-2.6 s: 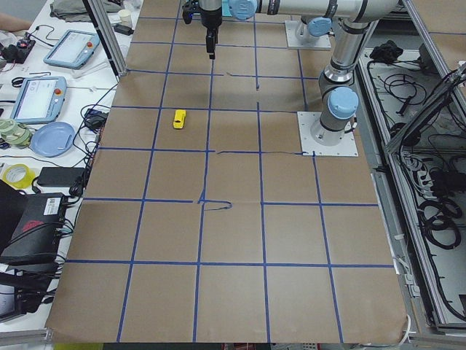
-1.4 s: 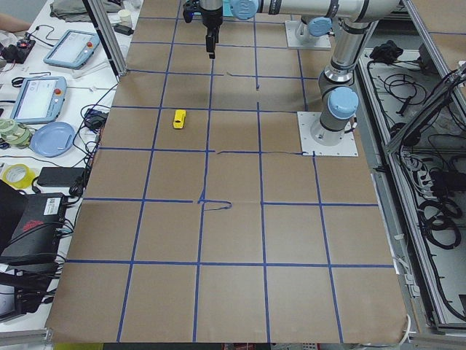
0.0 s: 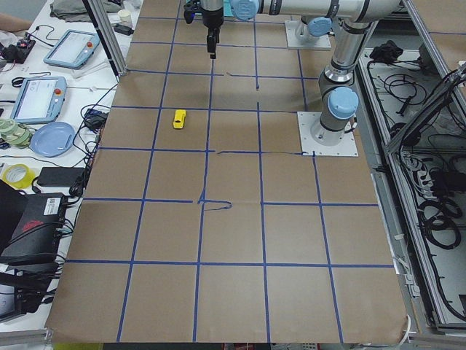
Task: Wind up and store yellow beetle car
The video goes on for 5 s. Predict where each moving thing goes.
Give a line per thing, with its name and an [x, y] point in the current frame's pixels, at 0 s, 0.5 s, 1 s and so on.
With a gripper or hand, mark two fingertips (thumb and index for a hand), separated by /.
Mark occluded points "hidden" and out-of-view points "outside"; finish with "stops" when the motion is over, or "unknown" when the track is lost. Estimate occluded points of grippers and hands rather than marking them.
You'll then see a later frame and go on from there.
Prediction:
human hand: outside outside [30, 5]/[31, 1] [46, 8]/[50, 2] outside outside outside outside outside [52, 10]/[56, 7] [54, 12]/[59, 11]
robot's left gripper: [214, 59]/[217, 44] [213, 61]/[216, 47] [212, 61]/[213, 47] [212, 63]/[202, 50] [203, 72]/[187, 62] [195, 93]/[178, 86] [191, 105]/[174, 101] [188, 111]/[170, 108] [188, 113]/[171, 111] [190, 116]/[173, 114] [188, 115]/[175, 114]

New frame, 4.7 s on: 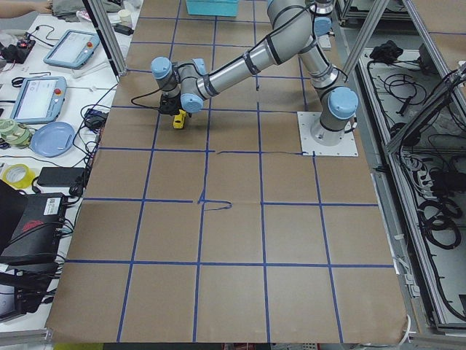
yellow toy beetle car: [179, 119] [178, 115] [177, 111] [180, 108] [186, 105] [185, 104] [184, 105] [183, 108] [182, 111] [181, 114] [182, 116]
human hand: [52, 10]/[56, 7] [55, 13]/[60, 12] [58, 16]/[64, 17] stops
robot's left gripper: [190, 116]/[173, 115] [184, 114]/[175, 113] [182, 110]/[174, 109] [185, 100]/[177, 100] [190, 99]/[182, 99] [189, 98]/[181, 98] [189, 100]/[181, 100] [188, 103]/[180, 103] [187, 106]/[179, 106] [185, 109]/[177, 110] [186, 111]/[178, 111]

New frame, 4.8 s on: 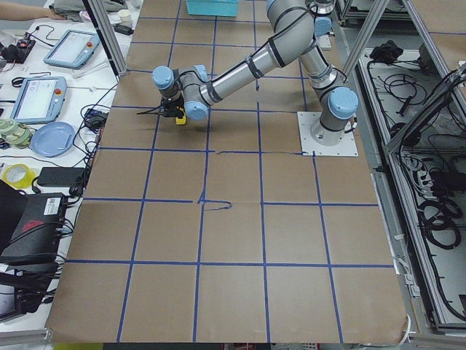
yellow toy beetle car: [181, 115] [182, 117] [182, 120] [182, 123] [181, 124] [181, 124] [182, 115] [185, 97] [187, 78] [189, 65] [191, 53]
human hand: [60, 17]/[66, 19] [60, 17]/[66, 19] [60, 17]/[66, 19] [60, 17]/[66, 19] [60, 17]/[66, 19] [60, 17]/[66, 19] [60, 17]/[66, 19] [60, 17]/[66, 19] [60, 17]/[66, 19] [56, 15]/[62, 19] [51, 13]/[56, 18]
robot's left gripper: [185, 110]/[177, 111] [186, 112]/[178, 112] [186, 115]/[178, 115] [186, 119]/[178, 119] [187, 120]/[179, 120] [187, 121]/[179, 121] [186, 119]/[174, 118] [187, 111]/[170, 108] [187, 102]/[173, 91] [197, 79]/[188, 66] [200, 68]/[200, 52]

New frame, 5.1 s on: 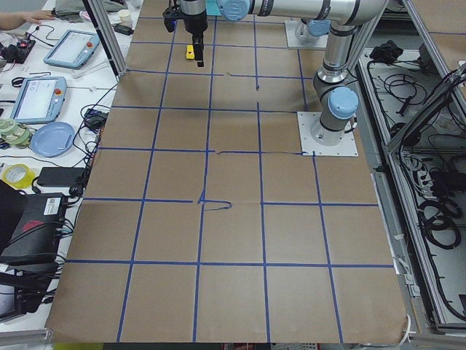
robot's left gripper: [202, 67]/[202, 51] [211, 56]/[214, 41] [219, 56]/[221, 41] [221, 58]/[223, 44] [220, 59]/[222, 45] stops
robot's right gripper: outside outside [210, 5]/outside [214, 27]/[205, 19] [222, 44]/[213, 35] [215, 39]/[202, 32] [204, 41]/[188, 39] [199, 45]/[184, 45] [201, 48]/[186, 47] [200, 50]/[186, 49] [196, 50]/[189, 50]

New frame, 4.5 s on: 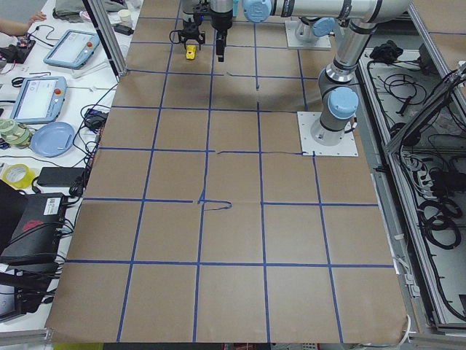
yellow toy beetle car: [191, 52] [189, 45] [187, 38] hidden hidden hidden hidden hidden hidden hidden hidden
robot's right gripper: [200, 50]/[186, 49] [196, 50]/[189, 50] [190, 36]/[183, 35] [191, 2]/[184, 0] outside outside outside outside outside outside outside

